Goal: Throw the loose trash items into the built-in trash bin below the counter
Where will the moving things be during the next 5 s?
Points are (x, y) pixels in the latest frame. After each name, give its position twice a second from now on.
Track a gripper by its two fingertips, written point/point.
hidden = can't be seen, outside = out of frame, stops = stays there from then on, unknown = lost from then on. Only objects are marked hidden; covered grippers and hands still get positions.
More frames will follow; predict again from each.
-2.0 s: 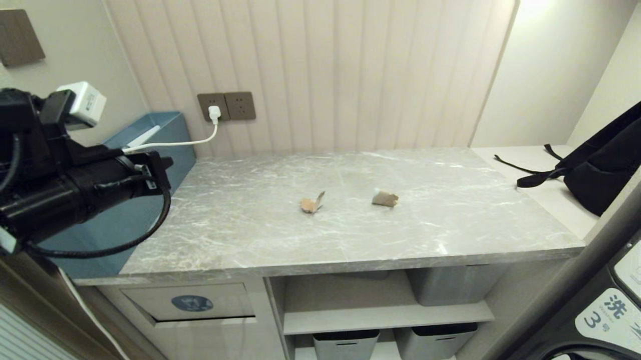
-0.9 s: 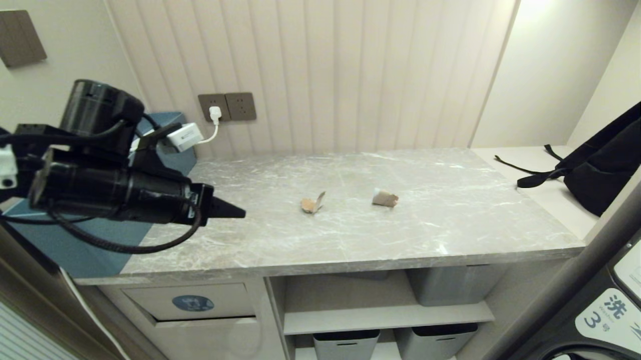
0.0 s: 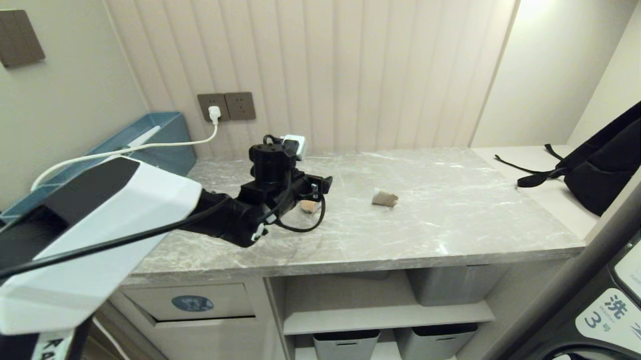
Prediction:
curled cardboard scrap: (312, 203) hidden (312, 203) (306, 204) hidden (114, 152) (70, 202) (60, 236) (86, 253) (108, 268) (118, 277)
folded cardboard scrap: (385, 199) (385, 199) (385, 199) (385, 199) (385, 199) (385, 199) (385, 199) (387, 188) (391, 163) (396, 135) (401, 98)
trash bin flap with blue label: (190, 302) (190, 302) (190, 302) (190, 302) (190, 302) (190, 302) (190, 302) (186, 295) (177, 279) (165, 260) (150, 236)
robot's left gripper: (306, 169)/(343, 177) (312, 181)/(348, 190) (318, 191)/(336, 196) (324, 202)/(325, 202) (301, 171)/(302, 171) (124, 137)/(125, 137) (56, 203)/(58, 203) (73, 227)/(75, 227) (100, 260)/(102, 260) (125, 259)/(126, 259) (133, 274)/(135, 274)

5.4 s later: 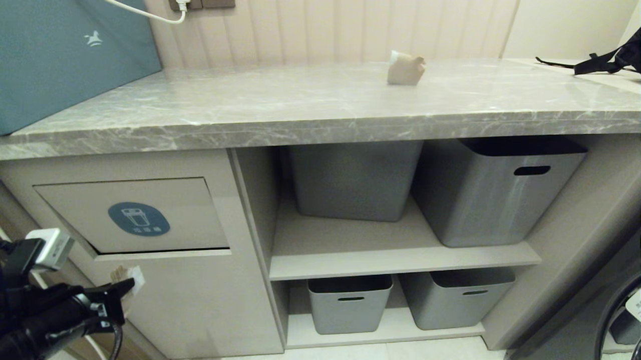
curled cardboard scrap: (126, 284) (135, 267) (145, 250) (153, 234) hidden hidden hidden hidden hidden hidden hidden
folded cardboard scrap: (406, 69) (406, 66) (407, 64) (408, 61) (408, 61) (408, 61) (408, 61) (408, 61) (408, 61) (406, 70) (402, 96)
trash bin flap with blue label: (137, 216) (137, 212) (137, 208) (136, 203) (139, 197) (140, 196) (137, 201) (133, 210) (134, 210) (138, 216) (148, 233)
robot's left gripper: (139, 276)/(141, 275) (148, 245)/(149, 245) (167, 232)/(169, 232) (167, 228)/(168, 227) (175, 216)/(176, 215) (166, 214)/(188, 208) (148, 219)/(184, 210) (115, 239)/(146, 233) (101, 210)/(102, 210) (85, 210)/(87, 211) (87, 223)/(88, 224)

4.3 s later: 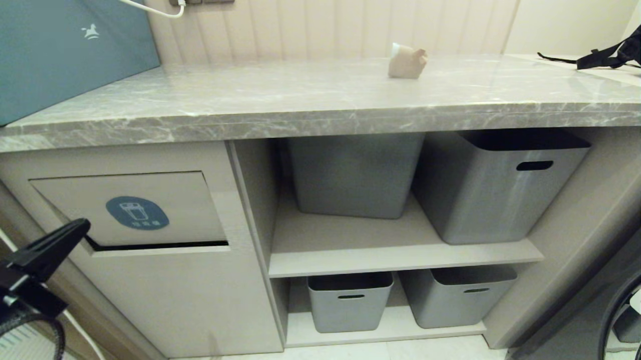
folded cardboard scrap: (408, 61) (403, 87) (399, 113) (394, 146) (391, 162) (388, 178) (386, 193) stops
trash bin flap with blue label: (134, 210) (145, 228) (155, 245) (169, 267) (176, 278) (181, 288) (187, 298) stops
robot's left gripper: (95, 220)/(97, 220) (81, 209)/(82, 209) (117, 239)/(118, 240) (162, 218)/(163, 220) (254, 198)/(255, 199) (251, 222)/(252, 223) (136, 204)/(138, 204) (46, 342)/(48, 342) outside stops
robot's right gripper: outside outside outside outside outside outside outside outside outside (576, 230)/(601, 224) (449, 170)/(480, 160)

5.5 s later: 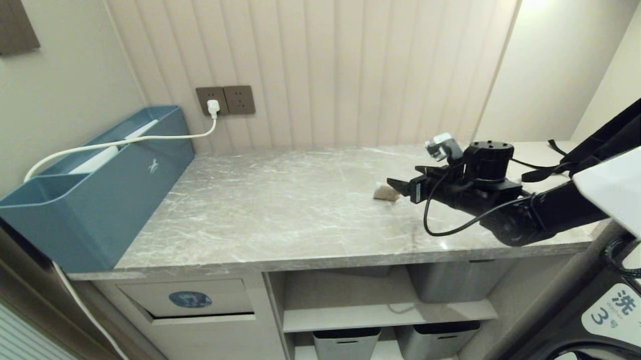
folded cardboard scrap: (386, 193) (387, 190) (388, 187) (382, 186) (342, 196) (325, 194) (324, 180) (312, 174) (286, 184) (257, 195) (255, 201)
robot's left gripper: outside outside outside outside outside outside outside (138, 308)/(136, 335) (211, 248)/(210, 247) (270, 229)/(275, 243) (278, 231)/(287, 244)
robot's right gripper: (391, 177)/(421, 166) (376, 187)/(405, 176) (381, 187)/(399, 181) (389, 179)/(390, 179) (347, 187)/(349, 187) (322, 185)/(324, 185) (329, 163)/(331, 164) (302, 153)/(304, 154) (284, 165)/(286, 167) (256, 175)/(258, 178) (249, 188)/(251, 191)

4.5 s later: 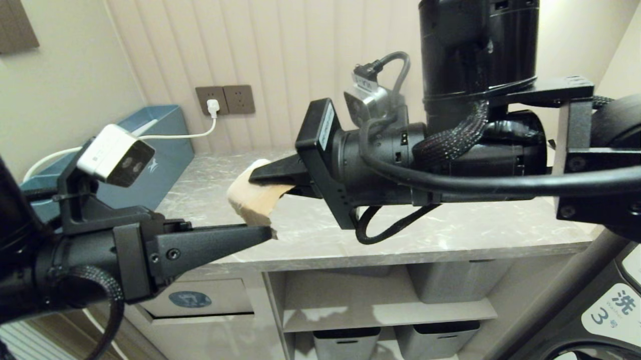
folded cardboard scrap: (257, 195) (255, 200) (252, 206) (249, 210) (244, 213) (237, 215) (212, 208) (188, 201) (156, 191) (102, 190) (67, 253)
robot's left gripper: (268, 228)/(273, 242) (278, 230)/(286, 244) (277, 231)/(286, 245) (276, 234)/(282, 246) (278, 242)/(279, 242) (277, 245)/(277, 245) (263, 232)/(264, 232) (223, 215)/(224, 214) (187, 208)/(189, 208) (135, 195)/(136, 195) (107, 259)/(109, 259)
robot's right gripper: (257, 174)/(259, 176) (249, 188)/(251, 190) (249, 191)/(251, 194) (249, 191)/(251, 193) (249, 190)/(251, 192) (244, 182)/(257, 197) (259, 162)/(295, 201) (390, 134)/(391, 136) (587, 200)/(589, 202) outside outside

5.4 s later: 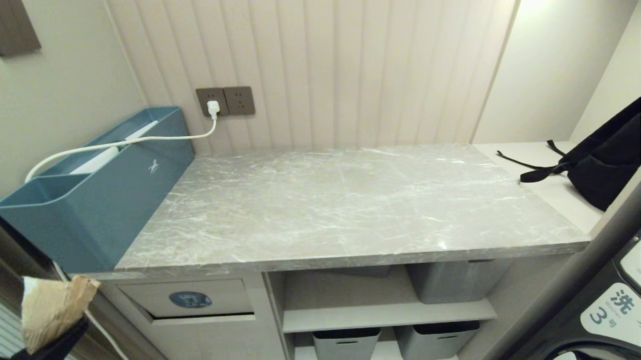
folded cardboard scrap: (56, 310) (43, 323) (31, 336) (20, 333) (37, 334) (60, 317) (82, 281) (113, 256) (133, 242) (136, 234) (135, 227)
trash bin flap with blue label: (187, 298) (185, 294) (183, 289) (177, 279) (164, 258) (150, 238) (138, 219) (133, 211) (133, 211) (134, 208) (136, 203)
robot's left gripper: (91, 316)/(93, 316) outside outside (41, 346)/(43, 346) (65, 349)/(67, 349) (103, 344)/(105, 344) (119, 300)/(120, 300) (144, 264)/(146, 264) (169, 250)/(170, 250) (158, 237)/(160, 236) (167, 223)/(168, 223)

